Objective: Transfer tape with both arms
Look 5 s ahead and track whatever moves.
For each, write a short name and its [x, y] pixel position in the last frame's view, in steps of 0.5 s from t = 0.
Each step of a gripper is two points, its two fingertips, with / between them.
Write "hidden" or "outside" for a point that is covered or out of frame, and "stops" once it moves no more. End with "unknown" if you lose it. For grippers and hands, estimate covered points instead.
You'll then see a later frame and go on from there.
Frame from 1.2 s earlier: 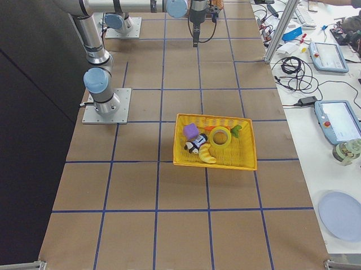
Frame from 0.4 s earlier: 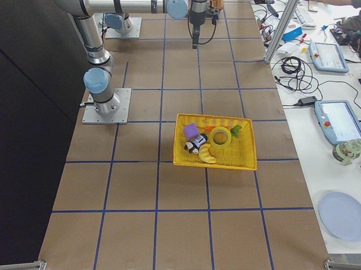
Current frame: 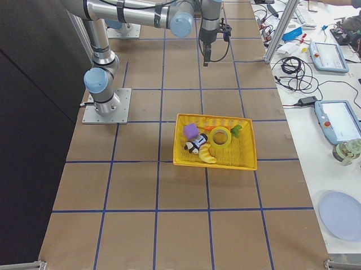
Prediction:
yellow tape roll: [220, 138] [220, 138] [220, 138] [220, 138] [220, 136] [220, 127] [220, 118] [217, 107] [206, 89] [195, 72] [187, 60]
robot's right gripper: [205, 55]/[206, 66] [221, 88]/[225, 101] [228, 116]/[234, 130] [222, 124]/[227, 138] [219, 121]/[223, 134] [218, 125]/[220, 131] [218, 123]/[219, 127] [217, 92]/[217, 95] [203, 66]/[204, 68] [188, 48]/[187, 50] [192, 42]/[191, 51]

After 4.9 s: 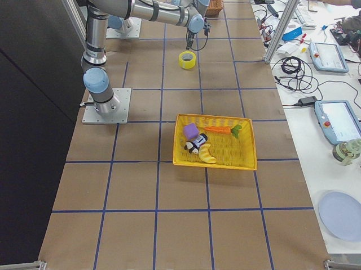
yellow tape roll: [187, 60] [187, 60] [187, 60] [187, 59] [189, 57] [190, 54] [212, 12] hidden hidden hidden hidden
robot's left gripper: outside outside/[198, 4] [197, 25]/[198, 32] [188, 50]/[188, 58] [187, 54]/[186, 60] [190, 49]/[190, 51] [207, 18]/[207, 20] outside outside outside outside
robot's right gripper: [188, 42]/[187, 49] [203, 47]/[202, 58] [205, 49]/[205, 61] [203, 48]/[203, 60] [203, 48]/[203, 60] [202, 48]/[202, 59] [202, 48]/[202, 59] [202, 48]/[202, 59] [202, 48]/[202, 59] [202, 47]/[202, 59] [201, 44]/[201, 55]

